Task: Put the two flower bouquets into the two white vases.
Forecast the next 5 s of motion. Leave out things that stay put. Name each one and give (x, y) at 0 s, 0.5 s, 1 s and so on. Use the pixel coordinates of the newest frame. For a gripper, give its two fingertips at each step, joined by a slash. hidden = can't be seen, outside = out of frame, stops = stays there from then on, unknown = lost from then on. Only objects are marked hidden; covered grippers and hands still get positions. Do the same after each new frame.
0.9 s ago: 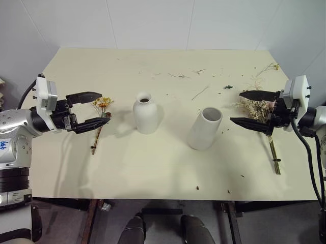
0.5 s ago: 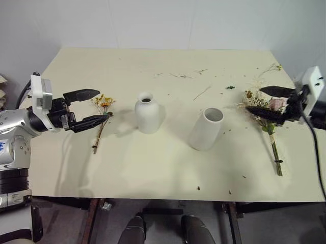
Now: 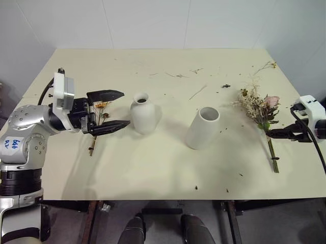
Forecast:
large bouquet with pink roses: (261, 115) (260, 113) (280, 60) (272, 12) (241, 28) (208, 61) (202, 71) stops
small yellow and orange bouquet: (101, 117) (101, 117) (101, 117) (101, 117) (101, 117) (101, 117) (101, 117) (101, 117) (105, 114) (111, 39) (130, 24)
left gripper: (124, 95)/(130, 122) (129, 95)/(135, 124) (130, 93)/(137, 121) (130, 88)/(139, 113) (122, 88)/(134, 110) (95, 89)/(111, 108) (89, 113)/(105, 125) (96, 127)/(107, 133) (99, 127)/(104, 129) (114, 65)/(117, 65) (135, 55)/(138, 55)
right gripper: (270, 132)/(265, 134) (267, 134)/(264, 136) (272, 90)/(269, 92) (246, 50)/(242, 53) (219, 73)/(216, 76) (231, 77)/(217, 91) (244, 91)/(233, 116) (242, 103)/(233, 133) (236, 104)/(228, 133) (236, 100)/(226, 127) (236, 100)/(224, 126)

